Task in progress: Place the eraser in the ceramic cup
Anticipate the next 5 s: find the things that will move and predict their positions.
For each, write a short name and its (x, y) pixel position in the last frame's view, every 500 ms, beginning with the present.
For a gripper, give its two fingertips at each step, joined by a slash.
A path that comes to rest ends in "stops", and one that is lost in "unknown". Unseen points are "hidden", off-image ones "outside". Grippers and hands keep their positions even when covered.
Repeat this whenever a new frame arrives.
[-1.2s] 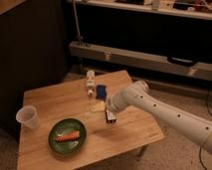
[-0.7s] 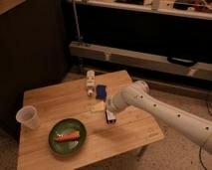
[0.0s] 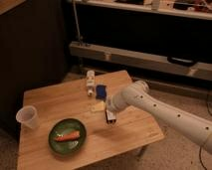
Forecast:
black and white eraser: (110, 112) (110, 112) (110, 112) (110, 112) (110, 112) (110, 112) (110, 112) (108, 111) (101, 104) (83, 93) (52, 93)
robot's right gripper: (111, 113)/(92, 111) (111, 113)/(92, 111) (114, 106)/(94, 105) (116, 96)/(97, 97) (116, 98)/(97, 101) (116, 101)/(99, 104) (114, 103)/(101, 106) (107, 104)/(105, 105) (101, 95)/(99, 95) (77, 83)/(76, 83) (44, 86)/(43, 87)

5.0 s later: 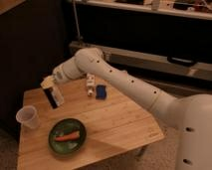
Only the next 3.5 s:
black and white eraser: (52, 93) (41, 96) (30, 99) (19, 102) (20, 104) (21, 107) (22, 109) (22, 110)
robot's right gripper: (44, 86)/(43, 87) (15, 89)/(14, 90) (12, 93)/(11, 94) (12, 95)/(11, 96) (13, 98)/(12, 99) (14, 102)/(13, 103) (19, 99)/(10, 109) (23, 96)/(8, 113)

